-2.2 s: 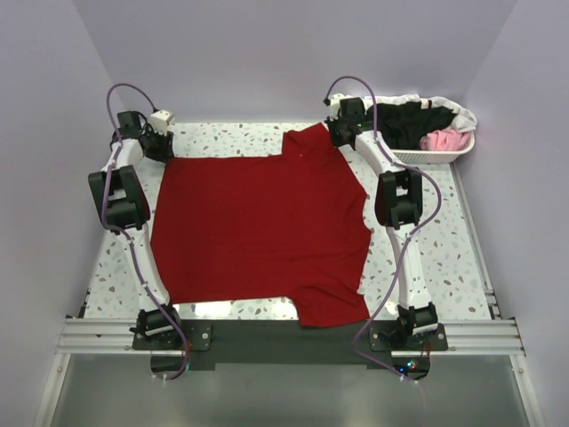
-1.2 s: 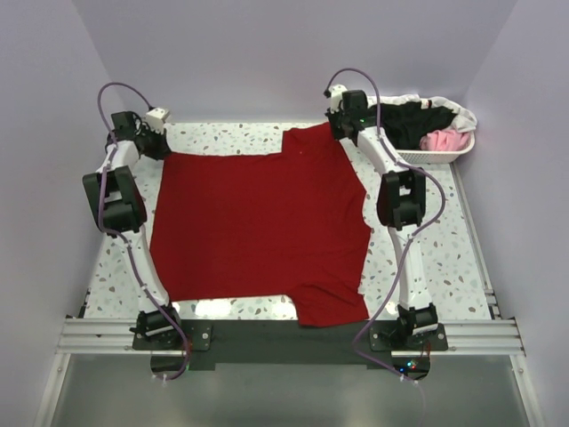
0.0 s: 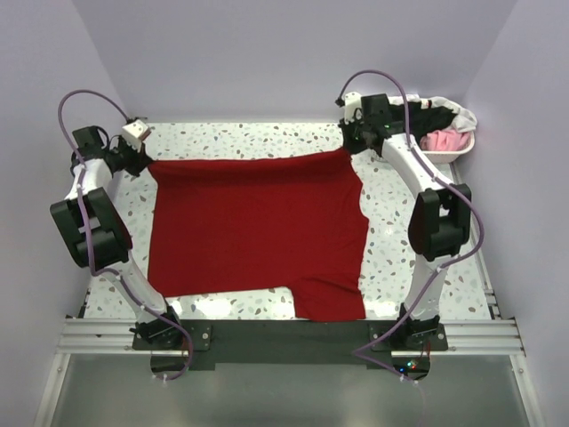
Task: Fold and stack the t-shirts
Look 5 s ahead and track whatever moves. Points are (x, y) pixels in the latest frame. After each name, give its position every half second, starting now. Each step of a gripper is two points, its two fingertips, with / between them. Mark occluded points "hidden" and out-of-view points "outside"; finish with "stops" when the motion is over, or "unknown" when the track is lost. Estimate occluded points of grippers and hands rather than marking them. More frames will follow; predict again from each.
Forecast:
red t-shirt: (260, 229) (260, 237) stops
robot's left gripper: (152, 160)/(152, 160) (153, 173)/(153, 173) (155, 185)/(155, 185) (157, 196)/(157, 196) (155, 194)/(160, 201) (220, 161)/(227, 171) (278, 163)/(285, 170) (294, 167)/(302, 173) (300, 169)/(307, 175) (303, 166)/(306, 168) (299, 166)/(304, 169)
robot's right gripper: (345, 147)/(345, 147) (349, 174)/(349, 174) (350, 189)/(350, 189) (348, 195)/(348, 195) (345, 199)/(349, 196) (343, 184)/(351, 181) (343, 186)/(351, 185) (348, 187)/(354, 186) (349, 186)/(354, 186) (352, 185)/(352, 185) (352, 180)/(352, 180)

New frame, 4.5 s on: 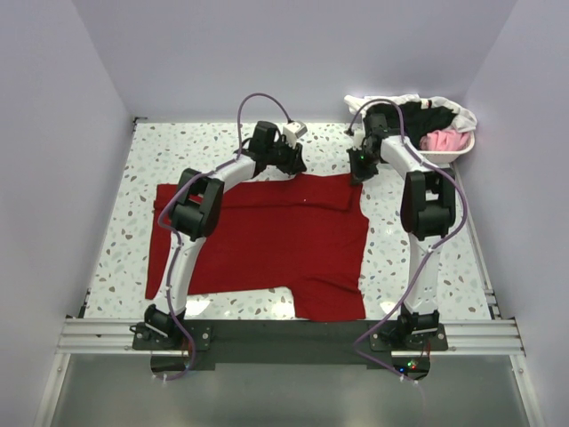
robot's left gripper: (302, 165)/(306, 168) (300, 166)/(304, 169) (298, 168)/(304, 173) (300, 177)/(301, 178) (300, 170)/(300, 171) (291, 200)/(291, 201) (287, 220)/(287, 220) (286, 218)/(286, 218) (283, 221)/(284, 224) (255, 194)/(258, 199) (243, 197)/(246, 201)
robot's right gripper: (352, 184)/(352, 184) (352, 180)/(352, 180) (352, 179)/(352, 179) (350, 183)/(350, 183) (353, 178)/(353, 178) (351, 209)/(351, 209) (349, 222)/(349, 222) (349, 223)/(349, 223) (347, 227)/(347, 227) (337, 209)/(346, 204) (335, 211)/(344, 208)

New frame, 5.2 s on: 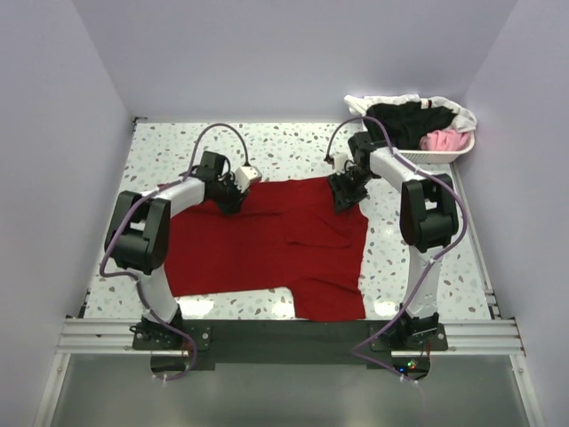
red t-shirt: (261, 240) (261, 240) (261, 240) (259, 229) (256, 222) stops
robot's left gripper: (236, 206)/(239, 210) (206, 212)/(210, 216) (169, 179)/(174, 181) (167, 185)/(169, 185) (166, 170)/(172, 172) (158, 189)/(167, 199) (169, 233)/(175, 244) (159, 233)/(167, 243) (157, 245)/(161, 258) (162, 258)/(163, 269) (158, 263)/(158, 263)
robot's right gripper: (336, 213)/(345, 209) (342, 220)/(351, 215) (334, 184)/(343, 180) (340, 189)/(348, 184) (333, 173)/(348, 165) (343, 210)/(349, 198) (345, 254)/(346, 243) (343, 254)/(344, 242) (344, 249)/(345, 247) stops

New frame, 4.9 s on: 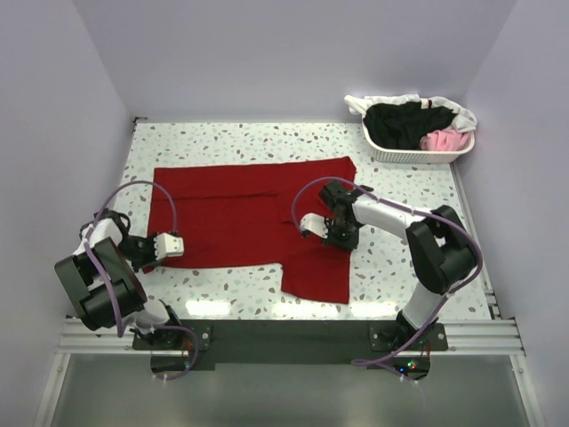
red t-shirt: (254, 221) (254, 217) (253, 209) (253, 203) stops
robot's left gripper: (159, 263)/(159, 263) (154, 256)/(154, 256) (151, 233)/(151, 233) (154, 220)/(154, 220) (156, 219)/(156, 219) (156, 218)/(156, 218) (146, 205)/(154, 213) (141, 223)/(151, 228) (143, 227)/(154, 231) (144, 227)/(155, 231) (149, 233)/(149, 233)
robot's right gripper: (347, 250)/(347, 250) (347, 239)/(347, 239) (345, 221)/(345, 221) (343, 210)/(343, 210) (340, 205)/(340, 205) (339, 201)/(339, 201) (342, 196)/(344, 188) (352, 219)/(358, 213) (347, 220)/(354, 214) (346, 222)/(351, 216) (351, 222)/(351, 222)

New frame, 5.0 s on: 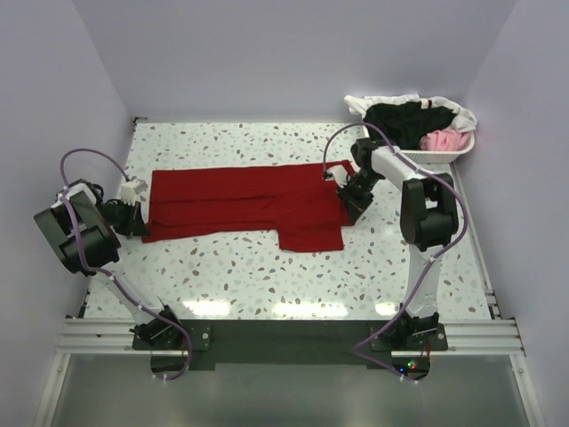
robot's left gripper: (149, 234)/(149, 234) (145, 237)/(150, 240) (143, 219)/(152, 225) (147, 222)/(156, 227) (142, 228)/(153, 230) (137, 230)/(149, 230) (144, 229)/(145, 229) (143, 219)/(143, 219) (145, 216)/(145, 216) (145, 213)/(145, 213) (145, 212)/(145, 212)
robot's right gripper: (352, 222)/(352, 222) (356, 228)/(362, 222) (352, 241)/(361, 237) (339, 252)/(349, 249) (335, 252)/(347, 249) (338, 254)/(338, 254) (335, 247)/(335, 247) (331, 210)/(331, 210) (328, 185)/(328, 185) (325, 170)/(325, 170) (328, 167)/(328, 167)

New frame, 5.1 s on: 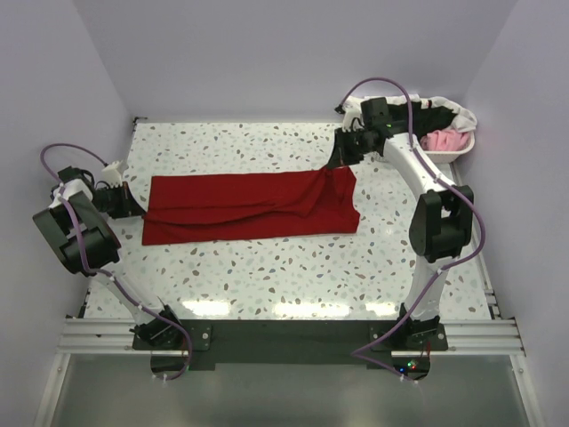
robot's left gripper: (145, 212)/(145, 212) (145, 212)/(145, 212) (142, 206)/(147, 206) (150, 201)/(155, 203) (181, 219)/(183, 220) (182, 214)/(185, 215) (192, 189)/(198, 193) (287, 190)/(287, 202) (308, 209)/(305, 221) (304, 209)/(303, 213) (289, 191)/(289, 191)

